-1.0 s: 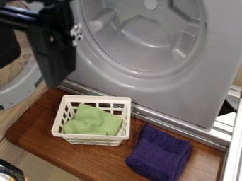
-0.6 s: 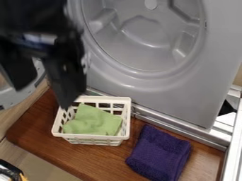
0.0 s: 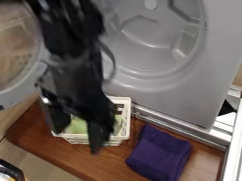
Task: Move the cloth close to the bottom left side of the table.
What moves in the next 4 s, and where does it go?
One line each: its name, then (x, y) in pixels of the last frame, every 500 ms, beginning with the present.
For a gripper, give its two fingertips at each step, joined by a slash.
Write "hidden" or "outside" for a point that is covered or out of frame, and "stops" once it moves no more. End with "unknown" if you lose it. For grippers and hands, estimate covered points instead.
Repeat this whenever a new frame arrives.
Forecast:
purple folded cloth: (160, 154) (160, 154) (160, 154) (158, 153) (156, 153) (154, 152) (125, 143) (107, 137) (104, 138)
white plastic basket: (93, 120) (93, 120) (93, 120) (93, 120) (93, 120) (93, 120) (72, 115) (57, 113) (52, 113)
green cloth: (93, 122) (93, 122) (93, 122) (93, 122) (93, 122) (93, 122) (73, 117) (59, 115) (54, 115)
black robot gripper: (57, 134)/(94, 153) (90, 154)/(122, 172) (115, 157)/(146, 172) (123, 157)/(153, 172) (132, 158)/(160, 172) (140, 158)/(167, 172) (116, 149)/(142, 159) (100, 144)/(126, 150) (99, 142)/(124, 149)

